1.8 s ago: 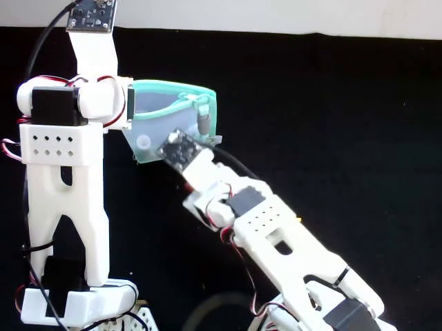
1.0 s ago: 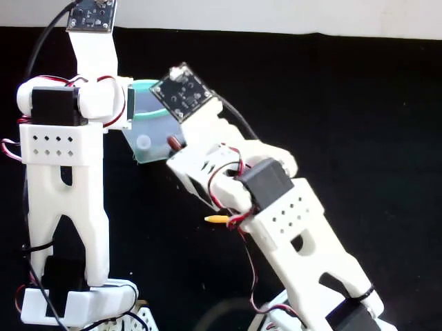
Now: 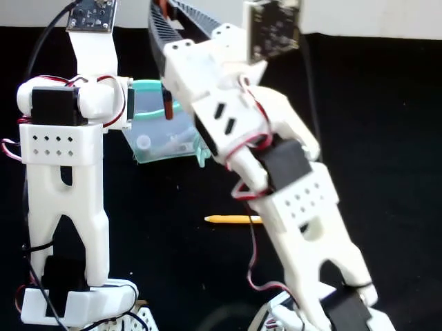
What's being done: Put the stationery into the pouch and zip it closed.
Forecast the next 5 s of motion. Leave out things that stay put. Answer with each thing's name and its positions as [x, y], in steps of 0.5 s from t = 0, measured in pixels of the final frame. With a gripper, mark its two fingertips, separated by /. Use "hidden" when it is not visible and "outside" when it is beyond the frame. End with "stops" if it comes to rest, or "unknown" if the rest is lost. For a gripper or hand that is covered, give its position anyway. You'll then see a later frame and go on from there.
dark red pen: [165, 55] [161, 39] [155, 51] [159, 92] [172, 133] [176, 140] stops
right gripper: [153, 2]/[168, 0] [147, 1]/[163, 0] [140, 11]/[154, 8] [145, 51]/[157, 47] [157, 77]/[177, 69] [217, 75]/[240, 70] [248, 110]/[270, 104] [253, 173]/[274, 162] [243, 195]/[257, 180] [233, 217]/[241, 198] [227, 228]/[230, 210]

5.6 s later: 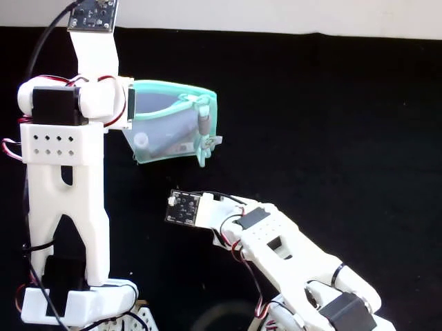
yellow pen: hidden [243, 203] [244, 206] [238, 184] [225, 126] [213, 67] [190, 42] [166, 32] [146, 75] [157, 111] [164, 129]
right gripper: [224, 222]/[227, 214] [216, 197]/[221, 191] [216, 185]/[223, 179] [213, 154]/[224, 147] [215, 90]/[231, 85] [213, 29]/[230, 27] [187, 13]/[204, 12] [159, 6]/[175, 6] [133, 41]/[148, 38] [147, 85]/[161, 81] [163, 84]/[187, 73]

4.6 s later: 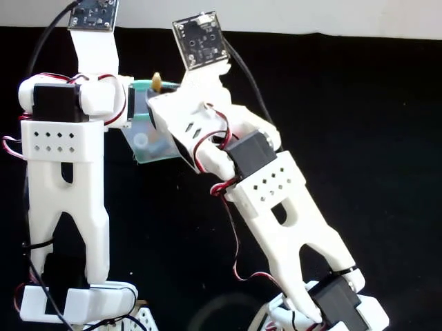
yellow pen: [158, 116] [165, 131] [168, 138] stops
right gripper: [149, 90]/[162, 86] [166, 83]/[191, 71] [204, 105]/[235, 91] [224, 151]/[253, 139] [212, 169]/[237, 158] [198, 164]/[222, 155] [192, 155]/[217, 146] [199, 152]/[223, 143] [198, 157]/[221, 149] [194, 150]/[217, 143] [200, 145]/[214, 139]

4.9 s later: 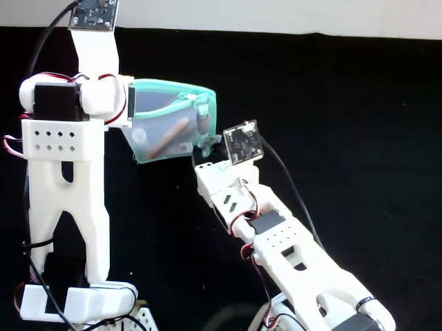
translucent zipper pouch with teal trim: [168, 120] [169, 120] [168, 119] [169, 117] [175, 114] [200, 124] [204, 129] [206, 130] [214, 135] stops
dark red pen: [177, 140] [178, 140] [178, 139] [178, 138] [184, 137] [208, 145] [211, 154] [212, 156] [212, 158] [207, 156] [206, 155]
yellow pen: [168, 138] [169, 138] [169, 137] [169, 136] [175, 133] [199, 140] [202, 146] [205, 148] stops
left gripper: [127, 108]/[122, 108] [129, 108]/[124, 108] [128, 108]/[122, 108] [128, 103]/[123, 103] [131, 85]/[119, 85] [142, 74]/[107, 73] [133, 109]/[117, 108] [144, 119]/[134, 118] [179, 117]/[170, 115] [198, 118]/[190, 116] [198, 120]/[190, 117]
right gripper: [194, 148]/[210, 141] [235, 130]/[242, 127] [264, 80]/[273, 77] [237, 42]/[248, 38] [222, 48]/[234, 43] [231, 33]/[243, 27] [232, 22]/[244, 16] [237, 19]/[248, 13] [238, 29]/[249, 24] [238, 32]/[249, 27] [239, 32]/[250, 28]

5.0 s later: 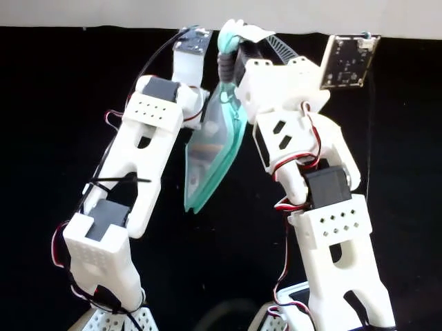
translucent zipper pouch with teal trim: [215, 138] [213, 137] [207, 136] [204, 137] [201, 137] [199, 138] [201, 138] [206, 139] [202, 138] [194, 129] [168, 134]
yellow pen: [207, 148] [202, 147] [200, 150] [197, 152] [196, 152] hidden hidden hidden hidden hidden hidden
left gripper: [198, 120]/[190, 117] [189, 123]/[181, 120] [178, 116]/[169, 112] [163, 105]/[152, 102] [191, 131]/[155, 115] [211, 154]/[166, 132] [225, 161]/[178, 137] [234, 156]/[189, 133] [226, 148]/[191, 130] [203, 143]/[186, 134] [157, 143]/[149, 139]
right gripper: [239, 32]/[250, 28] [242, 32]/[253, 29] [240, 37]/[250, 34] [238, 43]/[248, 40] [233, 44]/[243, 41] [228, 45]/[239, 42] [227, 46]/[237, 43] [227, 46]/[237, 43] [227, 46]/[238, 43] [231, 45]/[241, 42] [239, 43]/[249, 41]

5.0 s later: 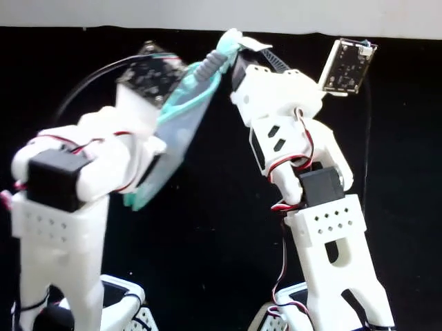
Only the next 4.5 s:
translucent zipper pouch with teal trim: [168, 134] [157, 147] [157, 154] [159, 157] [153, 154] [152, 152] [113, 139] [115, 146] [154, 161] [159, 163]
left gripper: [157, 143]/[149, 139] [147, 158]/[139, 152] [145, 163]/[137, 158] [143, 165]/[135, 159] [139, 163]/[131, 158] [136, 162]/[128, 157] [103, 151]/[95, 146] [120, 148]/[112, 143] [207, 160]/[197, 152] [235, 164]/[212, 148]
right gripper: [239, 43]/[249, 41] [247, 61]/[257, 58] [281, 72]/[289, 70] [316, 80]/[323, 81] [284, 119]/[295, 121] [244, 139]/[270, 135] [244, 131]/[268, 128] [256, 133]/[279, 130] [265, 140]/[288, 137] [269, 141]/[292, 139]

